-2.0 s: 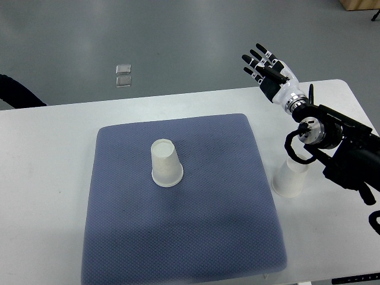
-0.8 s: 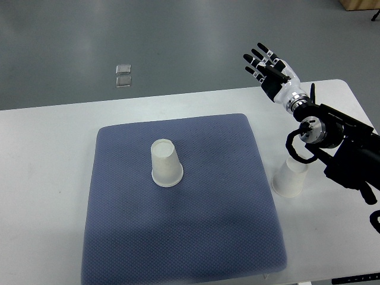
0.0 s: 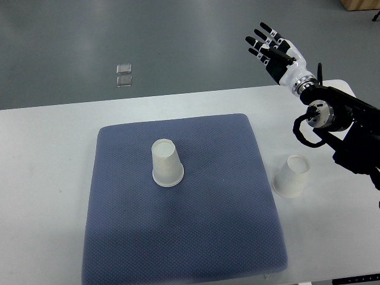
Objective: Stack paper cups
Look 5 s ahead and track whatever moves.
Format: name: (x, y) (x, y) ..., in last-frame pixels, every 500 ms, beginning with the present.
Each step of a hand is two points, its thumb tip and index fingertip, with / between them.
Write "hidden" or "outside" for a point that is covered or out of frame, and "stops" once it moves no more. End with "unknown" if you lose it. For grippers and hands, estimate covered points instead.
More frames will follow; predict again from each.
white paper cup: (290, 176) (290, 176) (290, 176) (290, 176) (290, 176) (290, 177) (288, 170) (283, 152) (268, 132) (215, 127) (179, 127)
black and white robot hand: (246, 39)/(261, 24) (266, 66)/(269, 28) (299, 133)/(274, 94) (304, 163)/(271, 133) (306, 183)/(268, 159) (302, 183)/(272, 165) (296, 175)/(275, 164) (291, 157)/(270, 147) (275, 136)/(255, 127) (222, 130)/(198, 124) (187, 130)/(161, 126)

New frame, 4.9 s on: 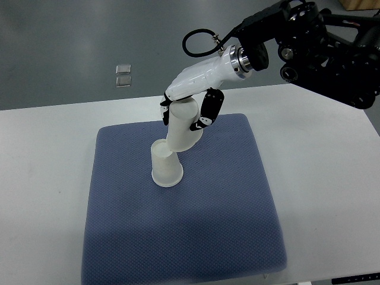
white paper cup: (183, 125) (163, 134) (163, 134) (164, 139) (164, 144) (166, 160) stops
black and white robot hand: (191, 128)/(166, 124) (169, 137)/(144, 134) (167, 137)/(144, 134) (170, 143)/(145, 138) (173, 150)/(146, 142) (175, 154)/(139, 143) (191, 122)/(151, 97) (198, 81)/(182, 41) (207, 58)/(216, 27) (222, 55)/(238, 40) (229, 62)/(245, 47)

